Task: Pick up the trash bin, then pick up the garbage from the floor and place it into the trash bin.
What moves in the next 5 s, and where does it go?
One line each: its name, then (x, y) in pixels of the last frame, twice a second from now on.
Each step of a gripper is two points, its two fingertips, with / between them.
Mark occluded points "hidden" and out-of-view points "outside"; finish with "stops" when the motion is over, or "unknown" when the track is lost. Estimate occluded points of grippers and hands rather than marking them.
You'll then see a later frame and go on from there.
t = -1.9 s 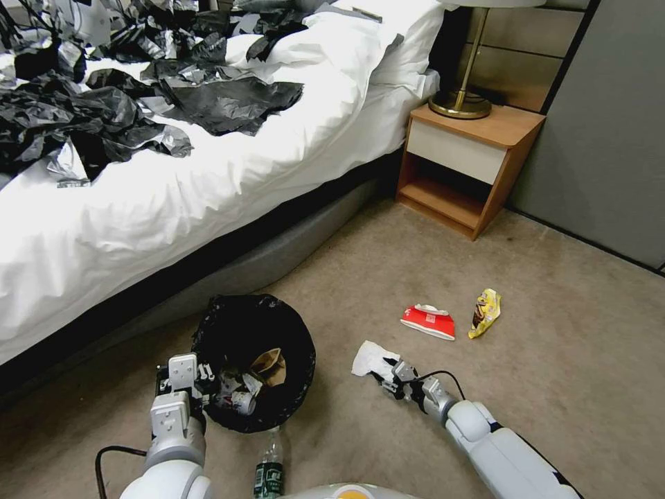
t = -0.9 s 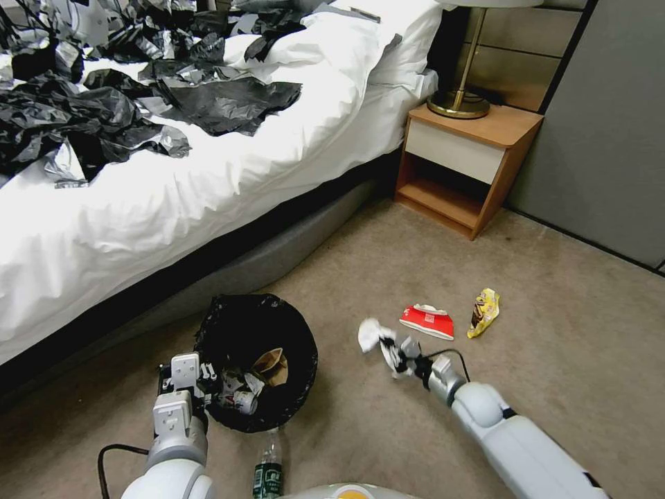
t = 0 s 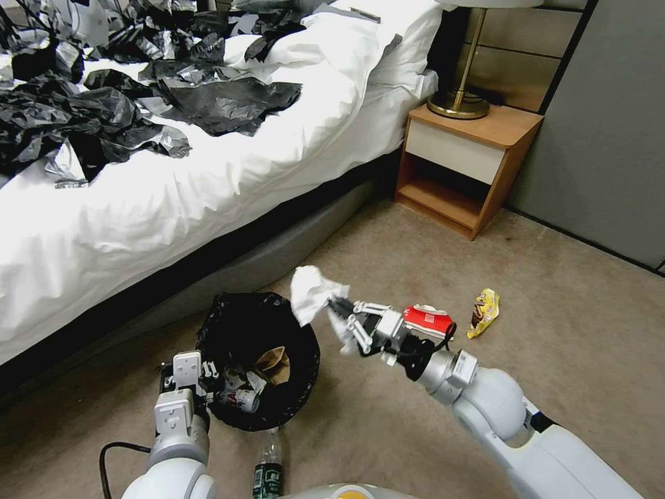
crumpled white tissue: (320, 304) (285, 330) (269, 346) (269, 353) (266, 367) (256, 356) (252, 353) (251, 352) (254, 352) (256, 348) (257, 346)
yellow snack wrapper: (484, 313) (484, 313) (484, 313) (484, 313) (484, 313) (484, 313) (484, 313) (484, 313) (484, 313) (483, 313) (460, 305)
flattened red paper cup: (428, 321) (428, 321) (428, 321) (428, 321) (428, 321) (428, 321) (428, 321) (428, 321) (428, 321) (427, 321) (407, 316)
robot's right gripper: (324, 299)/(324, 299) (289, 329)/(289, 330) (272, 344)/(271, 346) (276, 330)/(261, 360) (289, 322)/(263, 373) (304, 291)/(273, 342) (392, 262)/(351, 305) (433, 291)/(389, 325) (440, 286)/(393, 314) stops

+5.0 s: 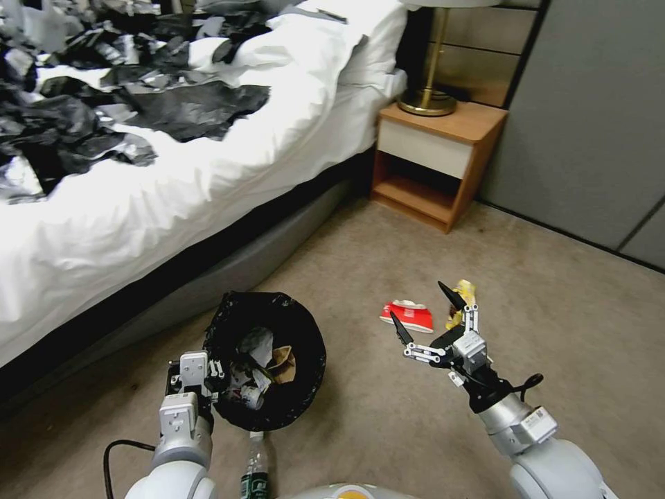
yellow snack wrapper: (460, 305) (414, 291) (400, 287) (400, 290) (404, 315) (407, 331) stops
flattened red paper cup: (407, 316) (366, 309) (353, 307) (352, 311) (353, 339) (354, 356) stops
robot's right gripper: (439, 285)/(393, 314) (438, 286)/(391, 315) (437, 284)/(390, 314) (438, 284)/(391, 313) (439, 283)/(392, 312) (438, 280)/(391, 310) (443, 265)/(396, 293) (436, 255)/(399, 274) (439, 281)/(408, 297) (429, 309)/(401, 324) (411, 316)/(386, 330)

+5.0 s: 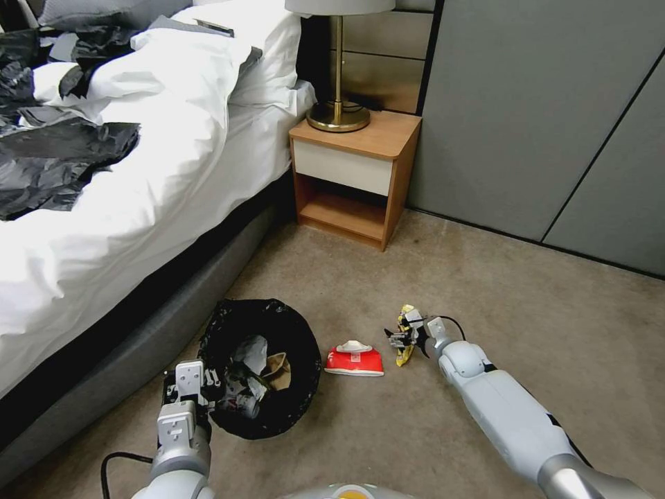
crumpled white tissue: (250, 353) (249, 353) (250, 353) (252, 350) (256, 350) (259, 351) stops
yellow snack wrapper: (407, 335) (410, 335) (414, 330) (406, 296) (376, 292) (333, 314) (291, 335) (274, 349) (264, 361) (257, 366) (250, 367)
robot's left gripper: (202, 354)/(203, 354) (201, 354)/(202, 354) (201, 353)/(202, 353) (204, 351)/(205, 351) (207, 351)/(208, 351) stops
robot's right gripper: (411, 316)/(386, 330) (417, 328)/(406, 333) (415, 328)/(415, 328) (414, 309)/(414, 309) (357, 253)/(357, 253) (288, 296)/(288, 296) (273, 328)/(273, 329) (273, 348)/(271, 357) (281, 336)/(272, 375) (285, 320)/(270, 376) (356, 214)/(313, 262)

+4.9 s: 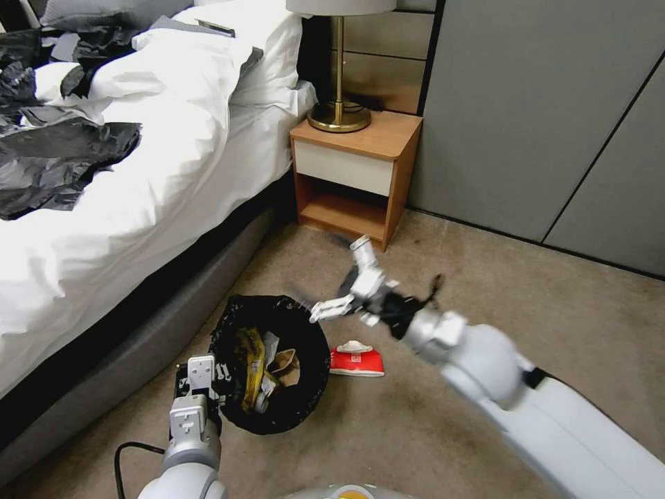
flattened red paper cup: (354, 360) (354, 360) (354, 360) (354, 360) (354, 360) (354, 360) (353, 359) (354, 356) (357, 350) (361, 348) (359, 344)
robot's right gripper: (331, 226)/(293, 277) (431, 237)/(380, 264) (434, 259)/(386, 282) (411, 264)/(375, 297) (381, 307)/(367, 345) (372, 333)/(362, 371) (357, 335)/(345, 371) (354, 338)/(342, 373) (358, 339)/(352, 356) (357, 346)/(356, 346) (357, 340)/(357, 340)

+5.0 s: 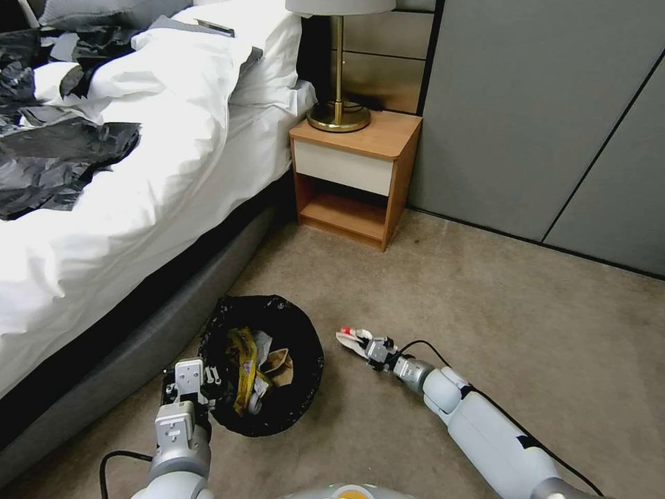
flattened red paper cup: (359, 344) (334, 275) (291, 299) (275, 349) (268, 372) (270, 375) (267, 378) stops
robot's right gripper: (357, 340)/(357, 340) (330, 266)/(330, 266) (286, 300)/(286, 300) (274, 335)/(270, 341) (280, 327)/(262, 360) (289, 315)/(262, 367) (333, 233)/(290, 283) (417, 268)/(367, 292) (415, 274)/(367, 294) (419, 268)/(370, 287) (419, 265)/(371, 284)

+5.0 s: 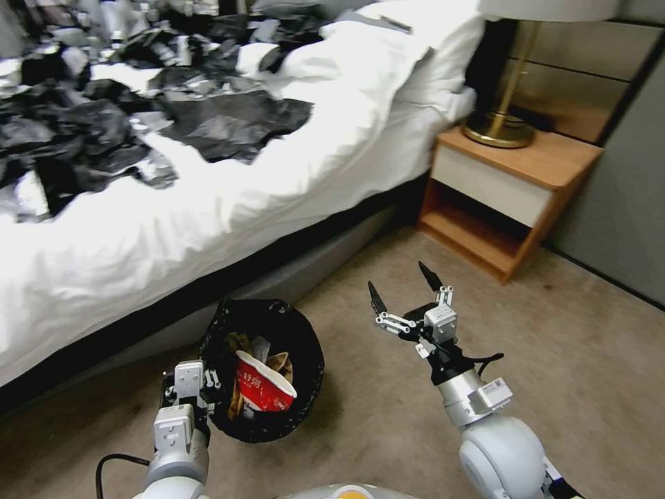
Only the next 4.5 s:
robot's right gripper: (419, 265)/(371, 284) (418, 264)/(369, 283) (417, 263)/(368, 283) (417, 263)/(368, 283) (416, 264)/(367, 284) (415, 265)/(367, 285) (416, 264)/(367, 284) (416, 263)/(367, 283) (418, 258)/(369, 279) (402, 244)/(362, 274)

